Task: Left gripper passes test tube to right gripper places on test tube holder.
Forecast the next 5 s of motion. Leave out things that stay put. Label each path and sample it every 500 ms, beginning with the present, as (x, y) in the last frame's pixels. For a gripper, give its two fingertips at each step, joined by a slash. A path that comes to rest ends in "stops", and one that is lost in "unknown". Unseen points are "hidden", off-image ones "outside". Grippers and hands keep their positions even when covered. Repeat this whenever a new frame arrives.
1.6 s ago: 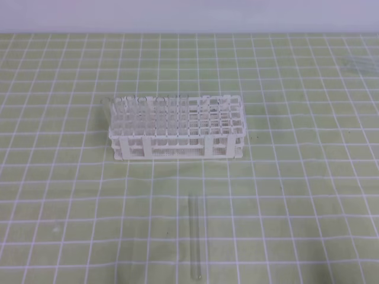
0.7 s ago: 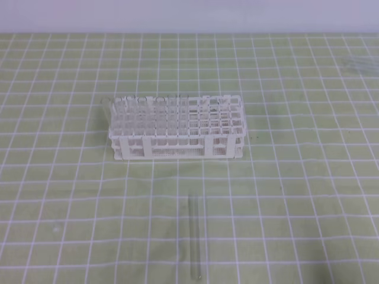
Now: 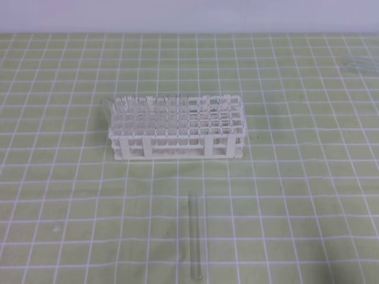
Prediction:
left gripper: outside outside outside outside (129, 214)/(144, 202) (174, 217)/(193, 216) (194, 225)/(220, 227) (191, 238)/(220, 243) (183, 252)/(214, 259) (181, 260)/(211, 267) (181, 260)/(208, 267)
right gripper: outside outside outside outside (363, 205)/(364, 193) (364, 208)/(365, 195) (369, 212)/(369, 198) stops

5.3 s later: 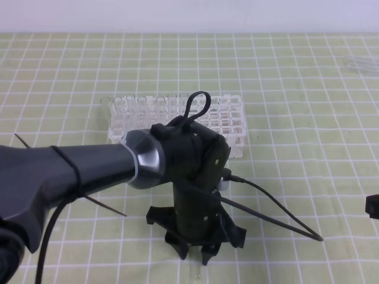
clear glass test tube: (195, 237) (202, 214) (210, 191) (217, 145) (148, 140) (113, 188) (129, 191) (140, 193) (142, 194) stops
left gripper: (183, 259)/(205, 264) (187, 237)/(206, 243) (191, 216)/(206, 221) (198, 179)/(210, 180) (153, 214)/(152, 177) (140, 225)/(125, 214) (150, 224)/(136, 213) (157, 224)/(144, 213) stops
right gripper: (366, 211)/(367, 198) (366, 212)/(367, 199) (366, 214)/(366, 200) (364, 218)/(365, 204) (327, 195)/(327, 182) (261, 167)/(256, 153) (228, 158)/(231, 145) (183, 167)/(210, 141) (140, 184)/(177, 147) (116, 181)/(154, 147) (110, 177)/(147, 145)

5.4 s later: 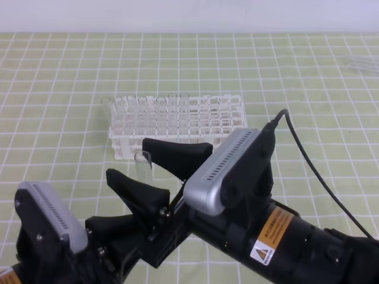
clear glass test tube: (146, 196) (150, 200) (150, 199) (156, 195) (167, 189) (178, 183) (185, 188) (192, 185) (216, 159) (251, 119) (257, 93)
left gripper: (159, 227)/(146, 215) (160, 230)/(147, 218) (160, 229)/(147, 218) (158, 229)/(143, 214) (154, 229)/(132, 206) (149, 228)/(122, 198) (31, 238)/(18, 225) (55, 264)/(44, 254) (64, 275)/(55, 265) stops
right gripper: (108, 175)/(144, 144) (114, 171)/(136, 152) (116, 171)/(131, 157) (122, 166)/(135, 153) (133, 158)/(146, 146) (144, 150)/(158, 138) (152, 159)/(165, 147) (161, 153)/(174, 142) (188, 127)/(201, 117) (225, 86)/(239, 79) (234, 60)/(247, 54)

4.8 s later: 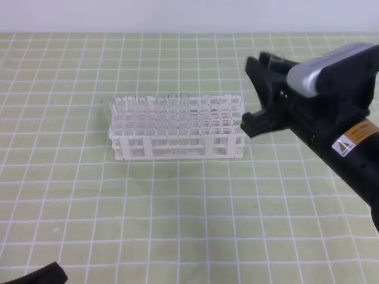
clear glass test tube: (272, 95) (234, 90) (209, 88) (204, 90) (199, 92) (196, 96) (196, 101) (195, 115) (195, 123) stops
right gripper: (248, 62)/(262, 56) (213, 57)/(225, 50) (190, 55)/(201, 49) (186, 59)/(196, 53) (181, 63)/(192, 58) (179, 68)/(189, 63) (178, 74)/(188, 69) (177, 75)/(189, 69) (174, 67)/(191, 57) (214, 73)/(231, 60) (292, 96)/(305, 81)

